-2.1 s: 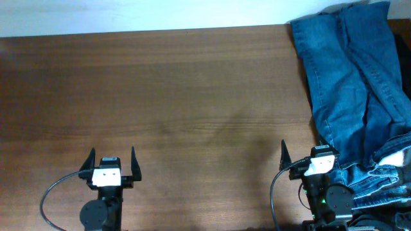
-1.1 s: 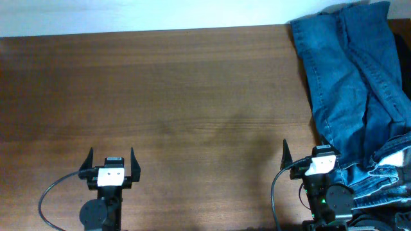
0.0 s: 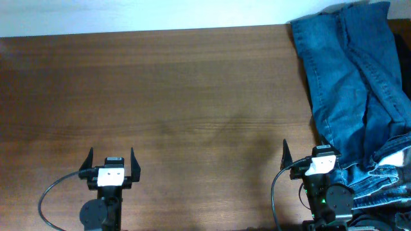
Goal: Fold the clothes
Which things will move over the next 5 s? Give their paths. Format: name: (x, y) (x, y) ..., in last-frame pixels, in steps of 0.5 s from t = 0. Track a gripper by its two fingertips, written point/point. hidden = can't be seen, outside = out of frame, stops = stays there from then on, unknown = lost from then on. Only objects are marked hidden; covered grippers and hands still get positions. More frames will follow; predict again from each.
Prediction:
robot's left gripper: (94, 149)/(131, 149) (93, 149)/(130, 149) (93, 149)/(129, 149) (91, 151)/(128, 148) (83, 142)/(122, 139) (97, 115)/(134, 117) (99, 115)/(135, 118) (102, 114)/(137, 116) (100, 109)/(136, 111) stops
robot's right gripper: (285, 141)/(319, 136) (285, 141)/(319, 136) (287, 141)/(321, 136) (293, 142)/(328, 141) (305, 134)/(342, 135) (326, 131)/(366, 139) (352, 147)/(382, 173) (354, 161)/(382, 185) (337, 167)/(364, 193) (332, 174)/(354, 202) (328, 177)/(344, 204)

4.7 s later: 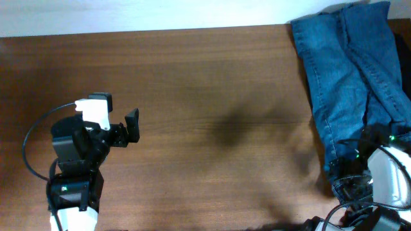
blue denim jeans: (360, 101) (360, 100) (338, 87) (299, 76) (275, 87) (275, 87) (275, 88) (271, 89) (262, 98) stops
robot's left gripper: (101, 109)/(136, 111) (101, 109)/(136, 111) (101, 109)/(136, 111) (98, 102)/(134, 104) (99, 102)/(134, 104) (100, 105)/(135, 107) (100, 105)/(135, 107) (100, 105)/(135, 107) (100, 105)/(135, 107) (129, 103)/(161, 111) (143, 96)/(168, 94)
robot's right gripper: (328, 180)/(349, 208) (334, 184)/(336, 187) (330, 123)/(330, 123) (221, 65)/(224, 64) (224, 82)/(252, 77) (247, 112)/(274, 98) (236, 114)/(257, 99) (224, 127)/(224, 126) (209, 144)/(215, 134) (253, 93)/(265, 86) (285, 96)/(299, 93)

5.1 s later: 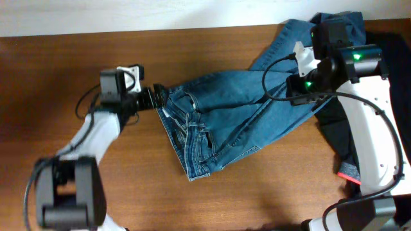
blue denim jeans: (262, 98) (262, 98) (262, 98) (235, 84) (206, 76) (200, 75) (200, 75) (201, 75) (200, 83) (195, 87) (189, 91)
robot's left gripper: (144, 95)/(168, 91) (149, 104)/(171, 96) (162, 104)/(173, 101) (154, 86)/(154, 86) (79, 54)/(90, 50) (86, 88)/(112, 76) (80, 99)/(108, 90) (103, 111)/(119, 106) (125, 134)/(125, 133) (108, 148)/(109, 147) (108, 137)/(109, 136)

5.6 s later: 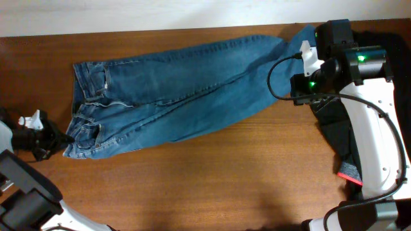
blue denim jeans: (182, 95) (171, 97) (160, 100) (159, 100) (160, 100) (163, 102) (167, 104) stops
robot's left gripper: (75, 141)/(76, 140) (57, 140)/(58, 139) (36, 133)/(36, 132) (29, 137)/(32, 133) stops
robot's right gripper: (292, 96)/(309, 94) (292, 94)/(308, 92) (284, 58)/(310, 55) (265, 61)/(287, 59) (264, 67)/(277, 67) (283, 85)/(283, 85) (296, 100)/(316, 101) (284, 83)/(303, 82) (276, 96)/(293, 93) (277, 104)/(294, 100) (296, 100)/(296, 100)

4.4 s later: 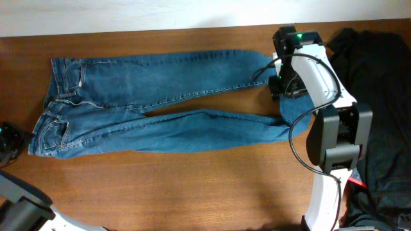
blue denim jeans: (168, 104) (168, 103) (169, 101) (170, 101) (170, 101) (170, 101) (170, 101) (170, 101) (154, 95) (149, 99) (168, 114)
robot's left gripper: (31, 139)/(34, 135) (31, 139)/(34, 135) (32, 139)/(37, 131) (34, 141)/(47, 130) (24, 137)/(45, 131) (33, 130)/(54, 126) (42, 130)/(60, 126) (54, 126)/(55, 126) (19, 89)/(20, 89) (12, 82)/(14, 82) (15, 119)/(50, 110)
robot's right gripper: (277, 101)/(294, 97) (293, 101)/(293, 101) (312, 80)/(312, 80) (314, 82)/(315, 82) (314, 82)/(314, 82) (314, 82)/(315, 82) (314, 82)/(315, 82) (314, 82)/(314, 82) (323, 63)/(323, 63) (331, 60)/(331, 60) (336, 64)/(336, 64)

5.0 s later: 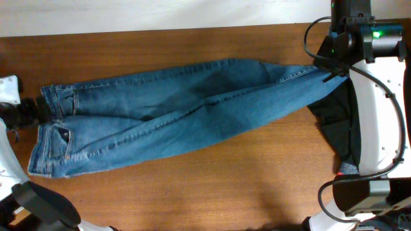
blue denim jeans: (168, 114) (168, 114) (169, 115) (170, 115) (170, 115) (172, 114) (168, 100) (164, 91) (159, 86) (160, 82) (164, 80)
robot's left gripper: (15, 119)/(50, 110) (10, 164)/(47, 145) (27, 175)/(59, 162) (33, 172)/(62, 162) (50, 168)/(54, 166) (59, 162)/(61, 162) (54, 114)/(55, 113) (32, 84)/(33, 83) (41, 90)/(42, 89) (33, 70)/(38, 66) (37, 84)/(59, 69)
robot's right gripper: (336, 64)/(336, 64) (336, 66)/(336, 66) (336, 68)/(336, 68) (336, 68)/(336, 68) (336, 68)/(336, 68) (336, 69)/(337, 69) (335, 55)/(335, 55) (325, 45)/(325, 45) (325, 54)/(325, 54) (311, 48)/(323, 55) (304, 52)/(324, 62)

